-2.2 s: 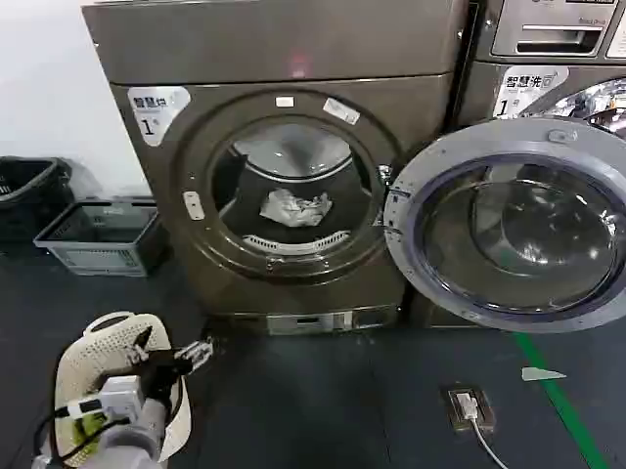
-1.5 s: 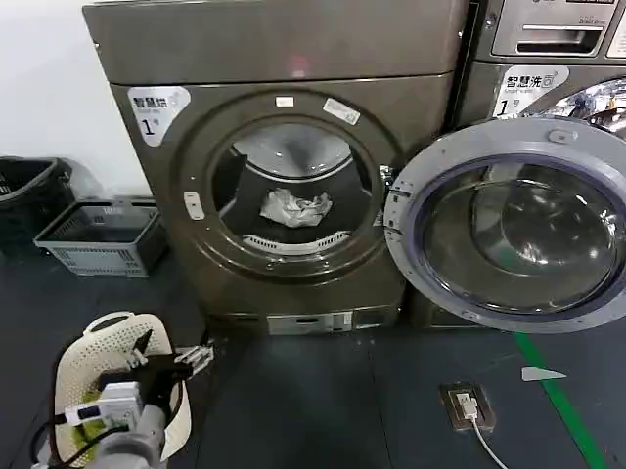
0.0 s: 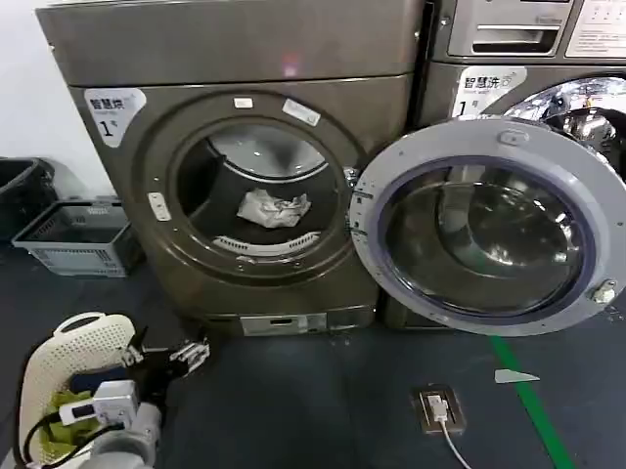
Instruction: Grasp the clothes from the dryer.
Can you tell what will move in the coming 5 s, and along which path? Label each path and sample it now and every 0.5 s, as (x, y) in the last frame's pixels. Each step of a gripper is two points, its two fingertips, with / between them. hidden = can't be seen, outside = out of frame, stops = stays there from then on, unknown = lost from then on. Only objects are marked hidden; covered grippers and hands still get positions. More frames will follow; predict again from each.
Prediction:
crumpled gray cloth: (274, 208) (265, 209) (258, 209) (254, 211) (252, 218) (251, 226) (250, 235) (249, 245) (247, 254) (246, 264) (244, 276)

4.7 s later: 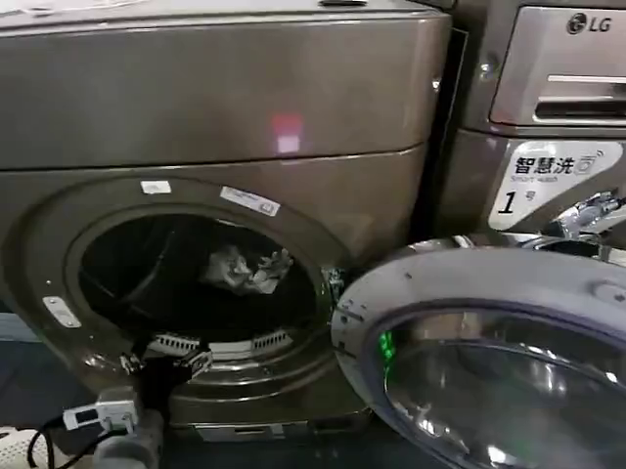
crumpled gray cloth: (246, 269) (242, 282) (239, 291) stops
robot's left gripper: (163, 336)/(207, 334) (164, 336)/(207, 334) (166, 335)/(209, 334) (176, 305)/(216, 303) (191, 255)/(226, 254) (208, 232)/(239, 232) (225, 223)/(253, 228) (254, 225)/(269, 247) (257, 251)/(262, 277) (251, 275)/(251, 302) (242, 279)/(242, 305)

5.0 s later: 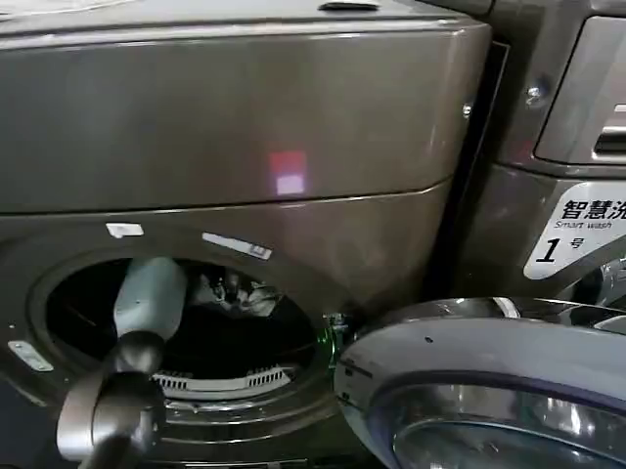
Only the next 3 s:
crumpled gray cloth: (239, 292) (238, 292) (237, 291) (236, 289) (223, 279) hidden hidden
robot's left gripper: (242, 279)/(242, 305) (243, 293)/(244, 318) (249, 311)/(249, 311) (249, 310)/(249, 310) (259, 263)/(259, 263) (244, 201)/(244, 201) (226, 191)/(226, 191)

